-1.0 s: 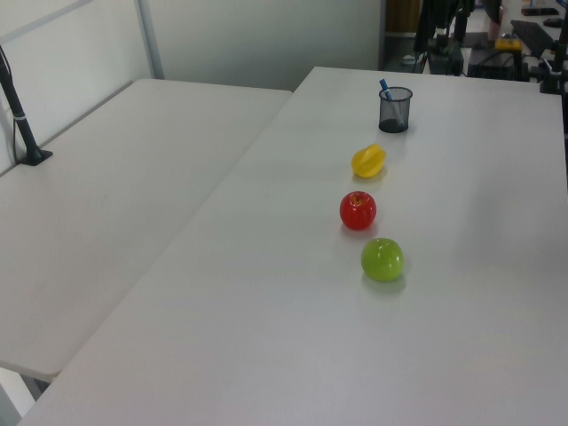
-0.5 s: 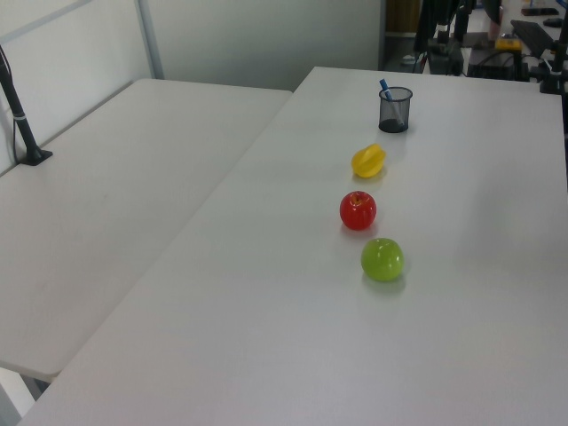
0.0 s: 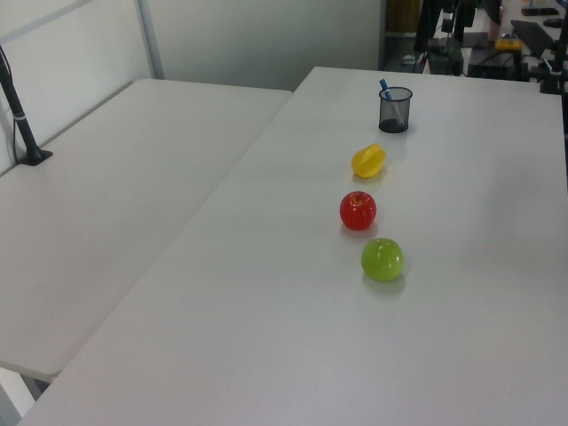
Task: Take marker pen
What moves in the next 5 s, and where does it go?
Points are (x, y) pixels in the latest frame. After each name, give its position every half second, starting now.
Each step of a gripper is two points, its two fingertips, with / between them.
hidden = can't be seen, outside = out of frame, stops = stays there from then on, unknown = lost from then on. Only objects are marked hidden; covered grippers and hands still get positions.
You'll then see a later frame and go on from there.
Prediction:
blue and white marker pen: (393, 104) (393, 104) (393, 104) (393, 104) (393, 104) (393, 104) (393, 104) (393, 104) (394, 103) (392, 98) (390, 75)
gripper: (466, 26)/(446, 31) (447, 20)/(425, 26) (424, 37)/(399, 41) (408, 60)/(384, 64) (400, 73)/(379, 77) (394, 76)/(379, 81) (390, 77)/(377, 81) (387, 79)/(379, 82) (386, 80)/(381, 82) (384, 75)/(379, 77) (379, 39)/(374, 41)

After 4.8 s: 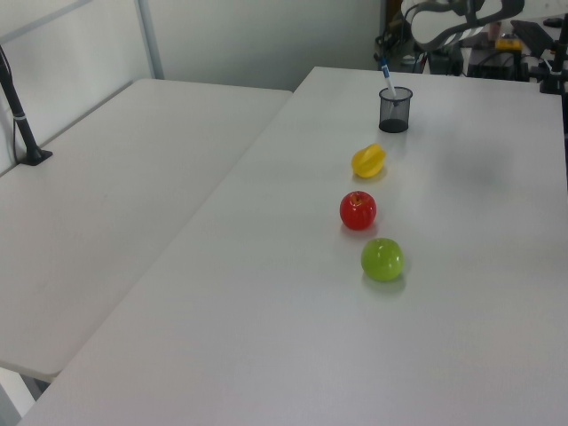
blue and white marker pen: (390, 83) (390, 63) (394, 62) (401, 116) (405, 166) (397, 193) (372, 189) (367, 193) stops
gripper: (381, 56)/(377, 57) (377, 11)/(372, 13) (379, 37)/(375, 39) (378, 100)/(375, 103) (376, 152)/(374, 156) (370, 184)/(368, 188) (342, 177)/(339, 181) (336, 173)/(324, 185) (350, 131)/(332, 147) (414, 75)/(395, 89) (447, 71)/(432, 84)

